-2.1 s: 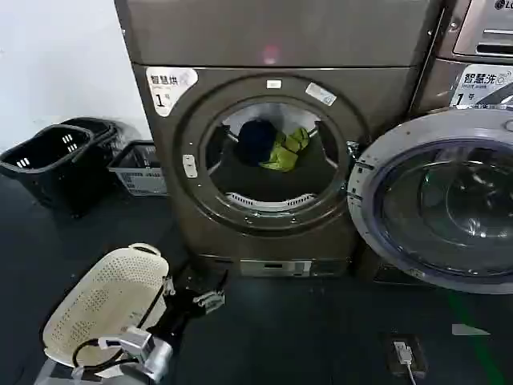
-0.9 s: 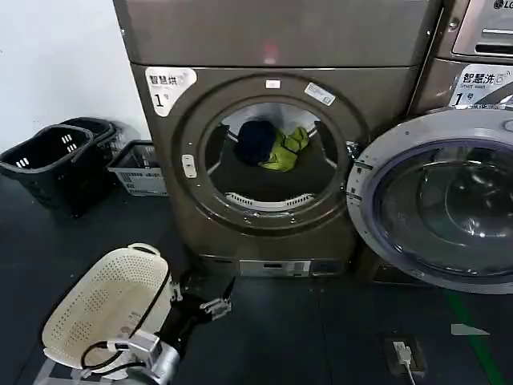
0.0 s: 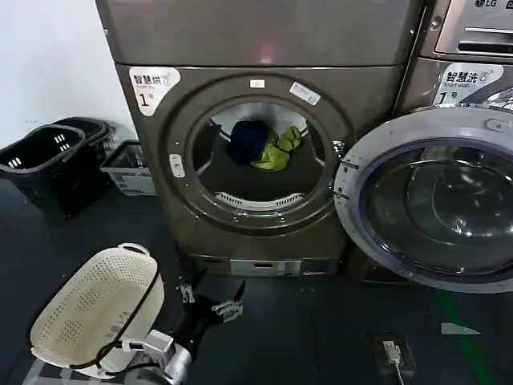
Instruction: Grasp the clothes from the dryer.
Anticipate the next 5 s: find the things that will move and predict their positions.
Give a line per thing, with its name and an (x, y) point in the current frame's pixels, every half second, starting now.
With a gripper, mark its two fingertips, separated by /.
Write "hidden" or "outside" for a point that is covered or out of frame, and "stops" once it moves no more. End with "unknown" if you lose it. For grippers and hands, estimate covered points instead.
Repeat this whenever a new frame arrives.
navy blue garment: (248, 142) (244, 142) (237, 141) (228, 141) (224, 141) (224, 143) (224, 144) (223, 146) (223, 149) (222, 155) (220, 163)
robot's left gripper: (210, 277)/(239, 287) (210, 278)/(240, 288) (211, 279)/(240, 288) (210, 279)/(240, 288) (206, 278)/(235, 287) (198, 272)/(228, 281) (194, 270)/(224, 278) (192, 268)/(223, 276) (191, 264)/(222, 272) stops

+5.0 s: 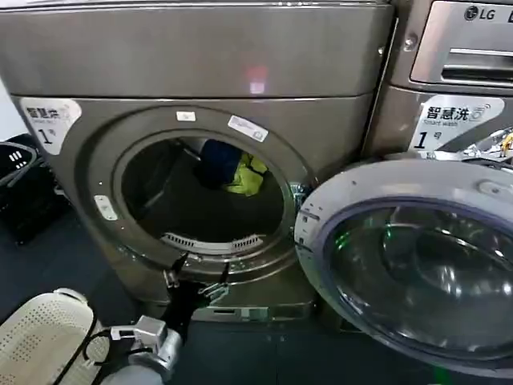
navy blue garment: (220, 163) (215, 172) (209, 184) (205, 196) hidden hidden hidden hidden hidden hidden hidden
robot's left gripper: (191, 261)/(223, 268) (192, 261)/(223, 268) (192, 260)/(223, 268) (189, 258)/(220, 266) (187, 258)/(218, 266) (177, 250)/(208, 260) (180, 213)/(203, 231) (196, 191)/(208, 213) (197, 193)/(202, 216) (198, 188)/(202, 210) (211, 186)/(213, 208)

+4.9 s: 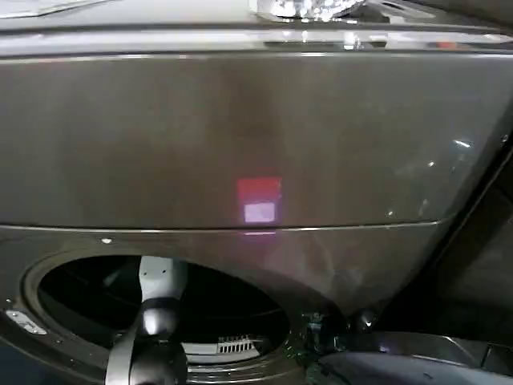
robot's left gripper: (212, 185)/(214, 207) (207, 195)/(208, 216) (214, 203)/(214, 223) (209, 206)/(208, 226) (201, 208)/(200, 228) (197, 222)/(197, 222) (196, 223)/(196, 223) (196, 216)/(196, 216) (210, 204)/(210, 204) (220, 196)/(220, 196) (223, 200)/(223, 200)

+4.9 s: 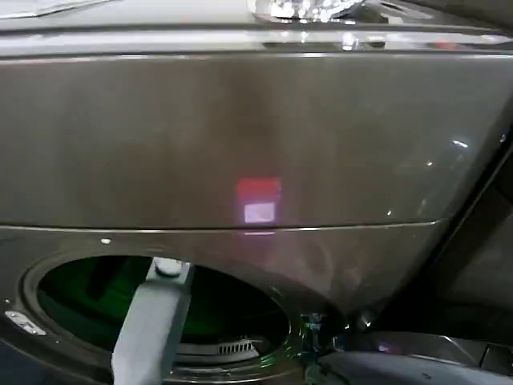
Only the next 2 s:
robot's left gripper: (223, 199)/(223, 199) (213, 212)/(213, 212) (195, 233)/(195, 233) (195, 247)/(195, 247) (197, 250)/(197, 250)

